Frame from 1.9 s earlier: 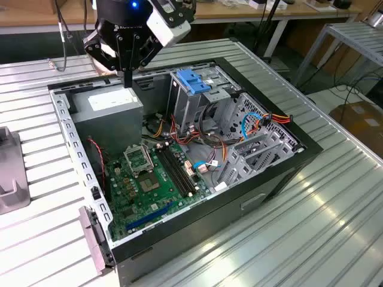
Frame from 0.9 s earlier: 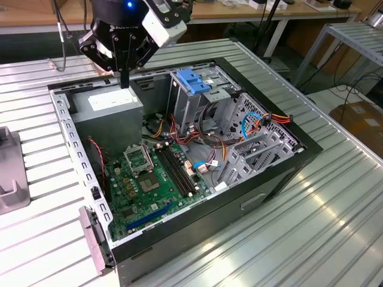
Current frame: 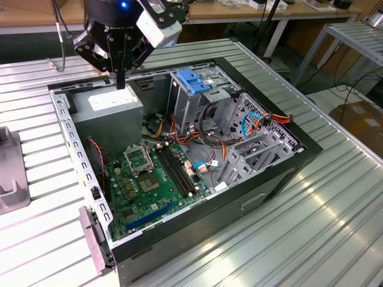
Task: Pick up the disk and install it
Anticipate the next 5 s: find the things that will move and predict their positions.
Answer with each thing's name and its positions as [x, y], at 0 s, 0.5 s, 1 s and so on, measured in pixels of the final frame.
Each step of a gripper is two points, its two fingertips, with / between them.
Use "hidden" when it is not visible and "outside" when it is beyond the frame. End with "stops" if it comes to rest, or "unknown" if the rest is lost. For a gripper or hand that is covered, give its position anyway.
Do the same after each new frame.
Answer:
gripper: [122, 87]/[122, 87] [120, 87]/[120, 87] [119, 87]/[119, 87] [117, 88]/[117, 88] [115, 88]/[115, 88] [113, 89]/[113, 89] [112, 89]/[112, 89] [111, 89]/[111, 89] stops

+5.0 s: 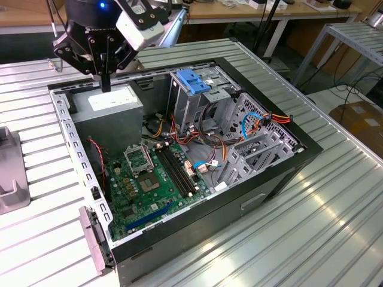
gripper: [108, 90]/[108, 90] [107, 90]/[107, 90] [104, 91]/[103, 91] [100, 91]/[100, 91] [98, 92]/[98, 92] [97, 92]/[96, 92] [96, 92]/[95, 92] [95, 93]/[94, 93] [93, 93]/[92, 93] [90, 93]/[90, 93] [87, 94]/[87, 94]

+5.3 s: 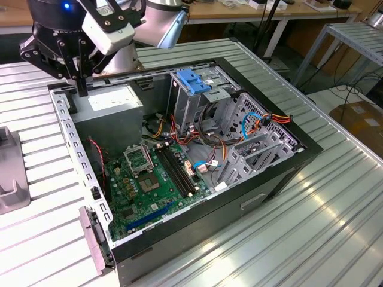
gripper: [86, 94]/[85, 94] [83, 95]/[83, 95] [81, 95]/[81, 95] [78, 96]/[78, 96] [75, 96]/[75, 96] [73, 97]/[73, 97] [70, 98]/[70, 98] [67, 98]/[67, 98] [63, 99]/[63, 99] [61, 99]/[61, 99] [59, 100]/[59, 100]

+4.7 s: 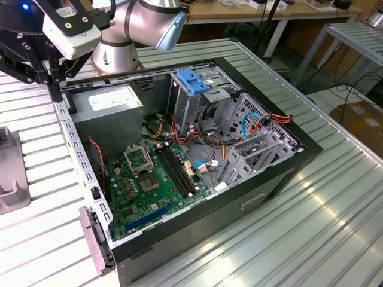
gripper: [61, 99]/[61, 99] [59, 100]/[59, 100] [57, 100]/[57, 100] [54, 101]/[54, 101] [52, 101]/[52, 101] [50, 102]/[50, 102] [49, 102]/[49, 102] [47, 102]/[47, 102] [44, 103]/[44, 103] [40, 104]/[40, 104] [36, 105]/[36, 105]

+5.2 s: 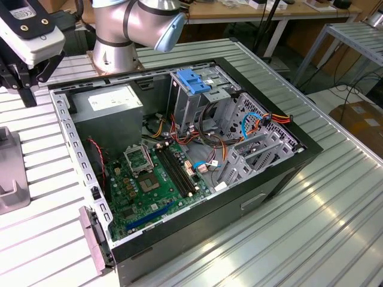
gripper: [35, 105]/[35, 105] [31, 106]/[31, 106] [27, 106]/[27, 107] [22, 107]/[22, 108] [18, 108]/[18, 108] [15, 109]/[14, 109] [10, 110]/[10, 110] [6, 111]/[6, 111] [4, 111]/[4, 111] stops

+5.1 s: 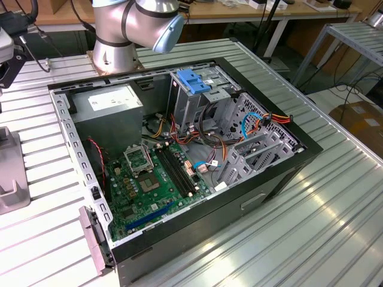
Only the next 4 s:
gripper: [1, 112]/[1, 112] outside outside outside outside outside outside outside outside

